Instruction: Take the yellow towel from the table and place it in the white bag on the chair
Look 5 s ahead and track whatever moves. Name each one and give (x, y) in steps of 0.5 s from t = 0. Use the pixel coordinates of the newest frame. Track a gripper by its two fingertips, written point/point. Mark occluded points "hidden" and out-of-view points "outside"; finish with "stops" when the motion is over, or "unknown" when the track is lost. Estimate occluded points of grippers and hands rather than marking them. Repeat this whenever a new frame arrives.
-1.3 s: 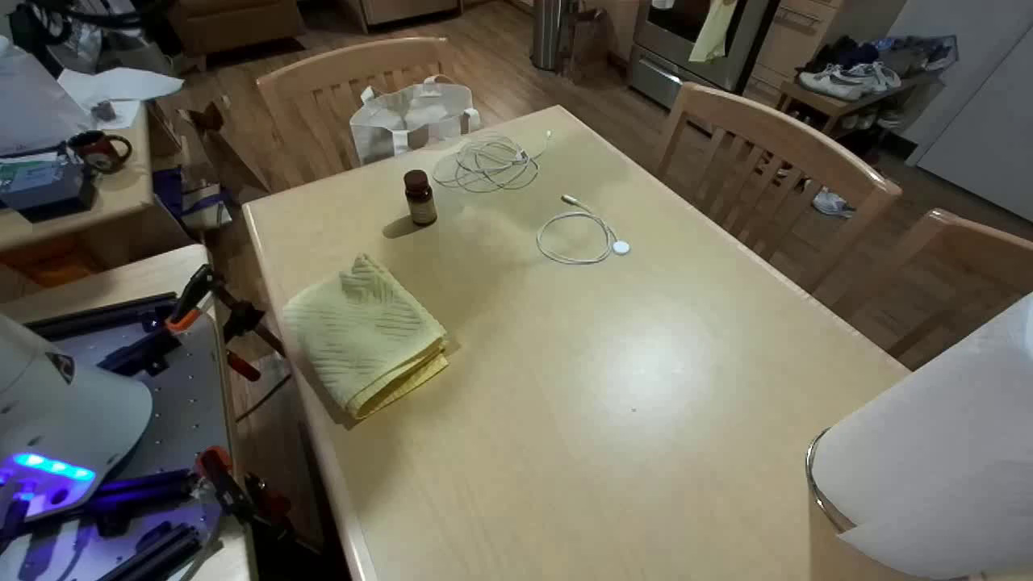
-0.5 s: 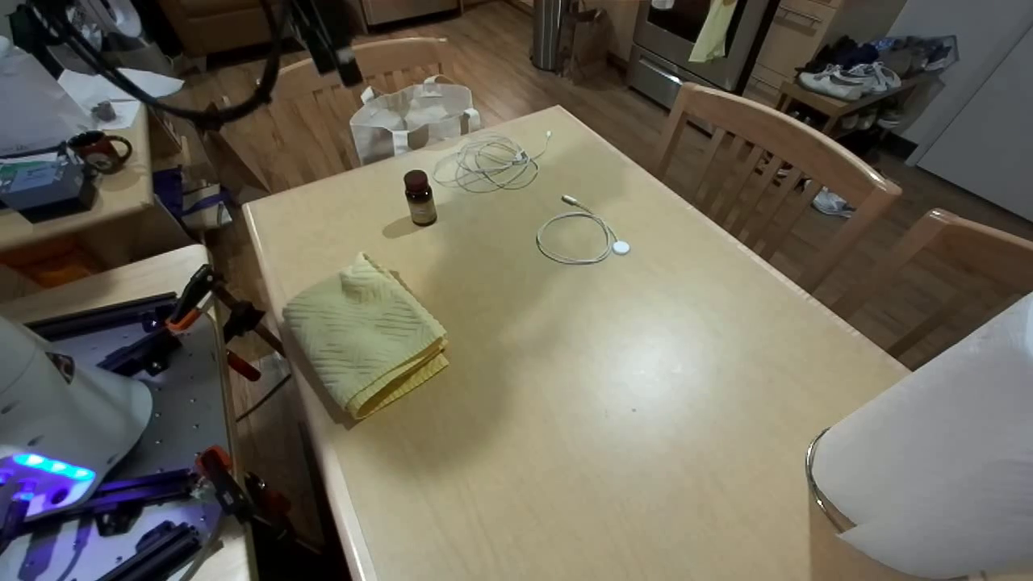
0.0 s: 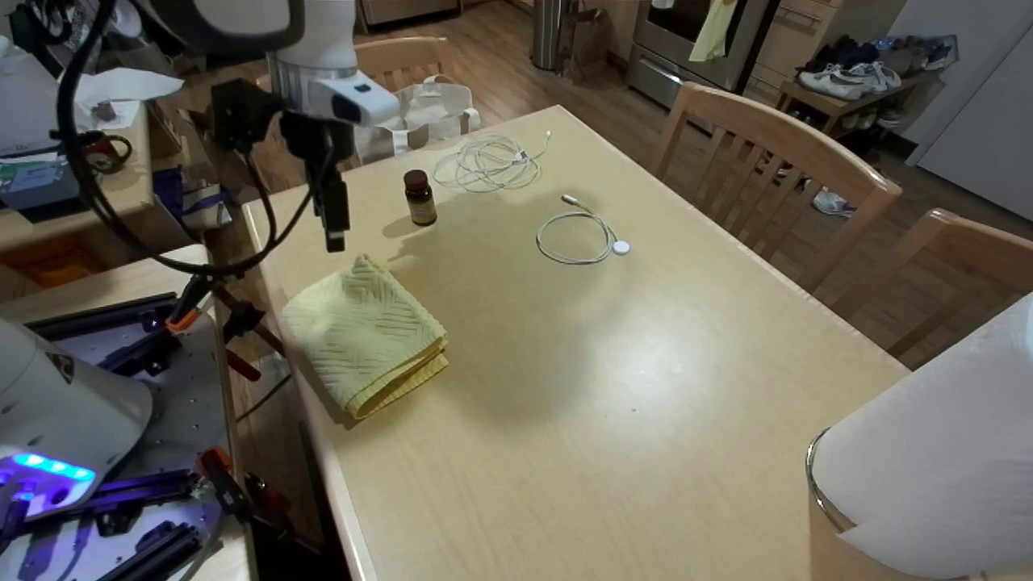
yellow towel: (365, 336) (366, 332) (368, 329) (370, 324) (370, 323) (370, 323) (370, 323) (370, 323) (370, 322) (370, 322) (373, 286)
gripper: (335, 250)/(324, 218) (317, 295)/(311, 258) (334, 320)/(335, 289) (345, 290)/(345, 275) (363, 203)/(363, 202) (344, 217)/(341, 202) (346, 245)/(343, 220) (344, 276)/(346, 249) (335, 295)/(343, 271) (342, 293)/(345, 283) (347, 281)/(347, 277)

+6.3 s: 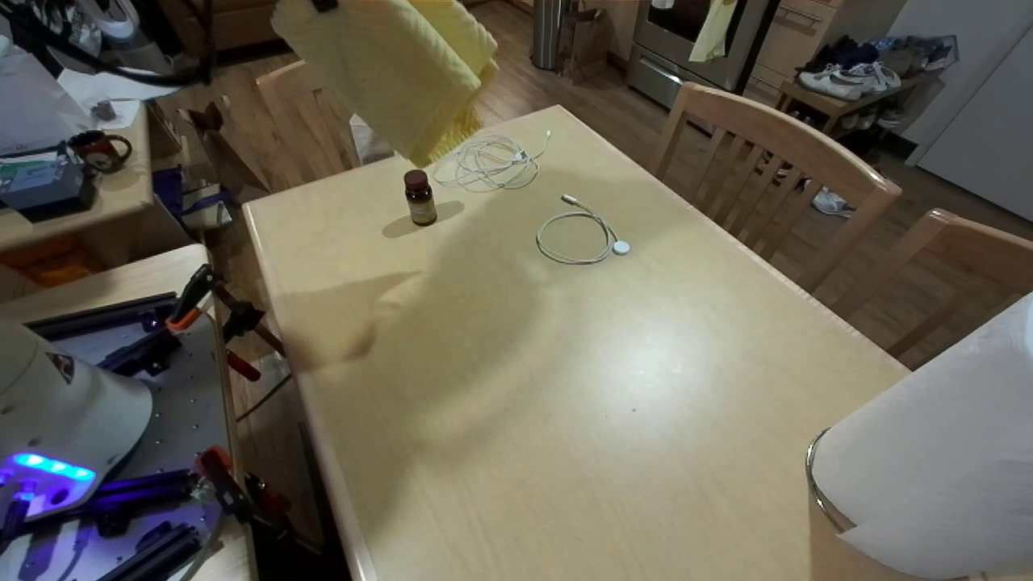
yellow towel: (397, 60) (371, 39) (345, 17) (334, 4) (353, 6) (366, 23) (379, 39) (389, 55) (390, 72) (392, 89) (391, 98)
gripper: (328, 8)/(327, 2) outside outside outside outside outside outside (368, 29)/(363, 27) (371, 51)/(366, 49) (383, 79)/(378, 77) (379, 94)/(375, 92)

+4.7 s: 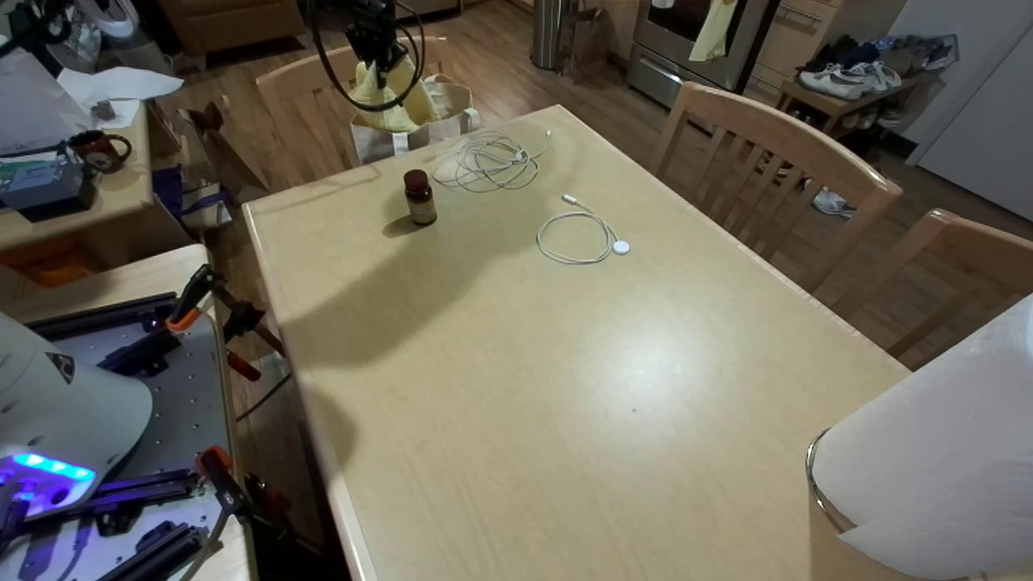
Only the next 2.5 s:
gripper: (381, 87)/(377, 85) (381, 96)/(376, 94) (386, 94)/(381, 93) (387, 91)/(369, 88) (403, 80)/(366, 74) outside

